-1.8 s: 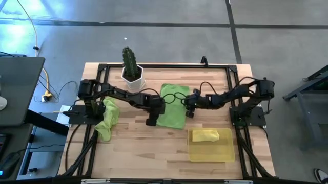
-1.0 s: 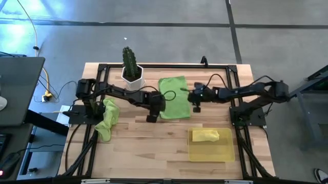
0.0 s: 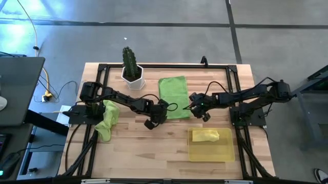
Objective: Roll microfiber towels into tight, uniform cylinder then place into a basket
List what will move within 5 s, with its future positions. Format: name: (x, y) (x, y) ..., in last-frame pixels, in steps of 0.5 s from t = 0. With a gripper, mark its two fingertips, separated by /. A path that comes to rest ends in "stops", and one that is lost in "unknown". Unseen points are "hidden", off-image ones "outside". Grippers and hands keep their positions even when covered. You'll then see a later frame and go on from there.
robot's left gripper: (164, 115)/(161, 118) (164, 115)/(162, 118) (163, 115)/(162, 117) (163, 116)/(163, 116) (164, 116)/(164, 116) (164, 113)/(164, 113) (163, 105)/(163, 105) (164, 105)/(164, 105) (164, 105)/(164, 105) (164, 106)/(165, 107) (163, 103)/(164, 107)
robot's right gripper: (191, 112)/(189, 108) (190, 113)/(188, 110) (189, 115)/(188, 113) (189, 116)/(189, 116) (189, 115)/(189, 115) (189, 113)/(189, 113) (190, 107)/(190, 107) (191, 106)/(191, 105) (186, 107)/(186, 104) (187, 111)/(187, 108) (188, 112)/(188, 108)

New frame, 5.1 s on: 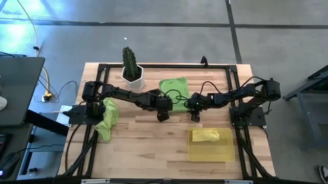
robot's left gripper: (164, 103)/(165, 107) (167, 110)/(166, 114) (166, 107)/(165, 112) (164, 111)/(164, 112) (163, 116)/(163, 116) (164, 115)/(164, 115) (161, 108)/(161, 108) (160, 108)/(161, 108) (160, 108)/(161, 108) (161, 111)/(161, 111) (161, 112)/(161, 113)

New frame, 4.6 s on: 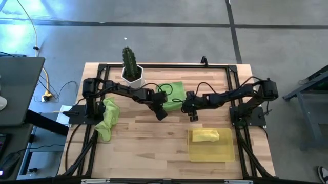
green microfiber towel: (171, 97) (171, 97) (170, 98) (170, 98) (170, 98) (170, 98) (170, 99) (170, 103) (171, 106) (169, 106) (168, 108)
robot's left gripper: (161, 111)/(161, 112) (161, 112)/(161, 113) (161, 113)/(161, 113) (158, 104)/(159, 107) (161, 113)/(160, 116) (162, 108)/(161, 114) (161, 111)/(161, 115) (160, 117)/(160, 118) (160, 120)/(160, 121) (157, 117)/(157, 117) (156, 120)/(156, 120)
robot's right gripper: (184, 110)/(183, 104) (183, 109)/(183, 104) (183, 110)/(183, 105) (184, 109)/(184, 107) (184, 110)/(184, 107) (184, 110)/(184, 108) (184, 110)/(184, 108) (184, 114)/(184, 114) (183, 118)/(183, 118) (180, 112)/(180, 112) (179, 114)/(179, 113)

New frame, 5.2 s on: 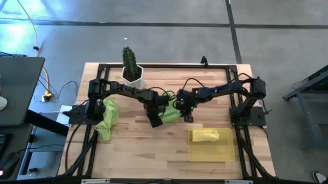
yellow plastic basket: (211, 145) (210, 143) (210, 142) (208, 140) (207, 140) (208, 140) (212, 144) (216, 147) stops
robot's right gripper: (180, 116)/(180, 114) (178, 125)/(176, 122) (176, 121)/(174, 118) (176, 119)/(173, 113) (178, 115)/(177, 109) (176, 110)/(177, 105) (181, 126)/(180, 121) (186, 134)/(184, 130) (178, 123)/(177, 118) (177, 120)/(175, 115) (176, 118)/(174, 114)

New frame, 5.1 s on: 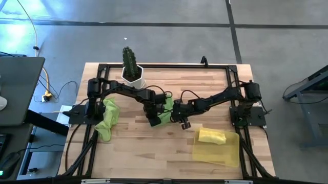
robot's left gripper: (154, 126)/(154, 126) (151, 120)/(152, 122) (150, 121)/(150, 125) (157, 122)/(156, 128) (154, 120)/(154, 125) (153, 116)/(154, 122) (153, 123)/(153, 124) (151, 126)/(151, 126) (147, 121)/(147, 121) stops
robot's right gripper: (176, 118)/(175, 114) (176, 116)/(176, 116) (176, 116)/(176, 116) (176, 116)/(176, 116) (176, 116)/(176, 116) (175, 116)/(175, 116) (175, 117)/(175, 117) (173, 121)/(173, 121) (170, 117)/(170, 115) (171, 123)/(169, 118) (169, 119)/(168, 115)

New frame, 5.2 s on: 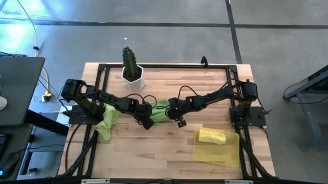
robot's right gripper: (170, 117)/(169, 113) (171, 119)/(169, 113) (171, 117)/(171, 115) (171, 117)/(171, 116) (171, 117)/(171, 116) (171, 118)/(171, 117) (173, 124)/(173, 124) (171, 123)/(171, 122) (173, 124)/(171, 121) (169, 121)/(167, 117) (170, 120)/(168, 116)

